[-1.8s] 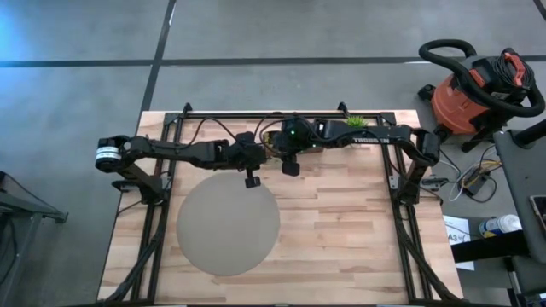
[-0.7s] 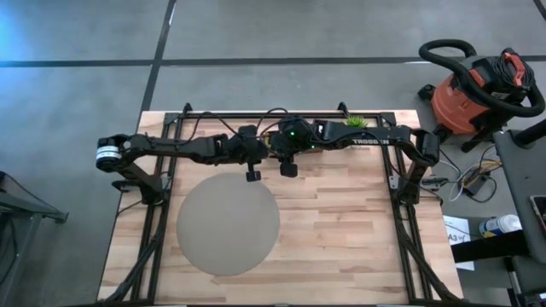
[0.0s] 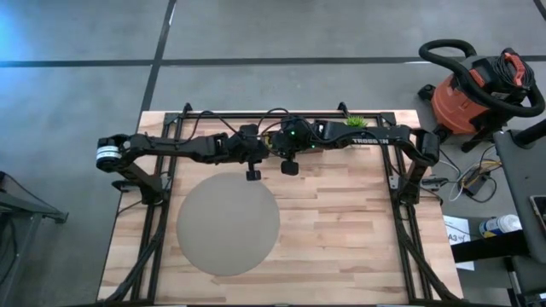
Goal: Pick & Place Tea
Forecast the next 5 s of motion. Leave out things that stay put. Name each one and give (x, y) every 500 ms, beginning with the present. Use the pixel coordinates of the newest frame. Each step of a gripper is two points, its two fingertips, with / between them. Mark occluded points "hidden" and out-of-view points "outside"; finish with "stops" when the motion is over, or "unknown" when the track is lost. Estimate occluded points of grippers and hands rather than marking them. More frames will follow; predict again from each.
robot's left gripper: (268, 152)/(268, 152) (267, 149)/(267, 152) (259, 137)/(262, 143) (253, 137)/(257, 143) (253, 137)/(257, 143) (252, 137)/(256, 144) (252, 137)/(256, 144) (252, 141)/(257, 147) (260, 164)/(262, 169) (242, 175)/(243, 179) (226, 178)/(226, 182)
robot's right gripper: (273, 152)/(273, 150) (274, 150)/(274, 150) (275, 141)/(275, 141) (274, 141)/(274, 141) (275, 140)/(275, 140) (277, 146)/(277, 146) (277, 145)/(278, 141) (274, 143)/(275, 139) (305, 161)/(305, 157) (326, 170)/(326, 168) (329, 177)/(328, 174)

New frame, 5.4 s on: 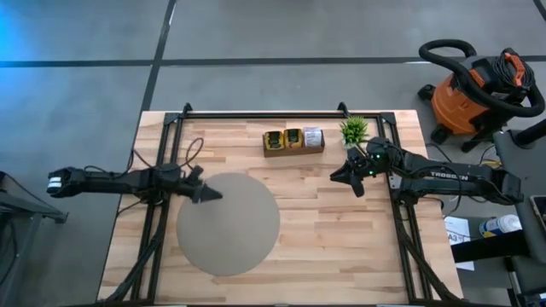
robot's left gripper: (222, 194)/(222, 196) (216, 210)/(217, 210) (212, 204)/(209, 204) (211, 203)/(208, 203) (211, 203)/(208, 203) (211, 203)/(208, 203) (217, 186)/(215, 186) (218, 181)/(217, 180) (219, 181)/(219, 180) (219, 178)/(219, 184) (219, 176)/(219, 183)
robot's right gripper: (330, 180)/(330, 177) (330, 180)/(330, 177) (339, 174)/(338, 172) (345, 175)/(345, 173) (345, 180)/(344, 177) (349, 183)/(347, 180) (351, 196)/(350, 193) stops

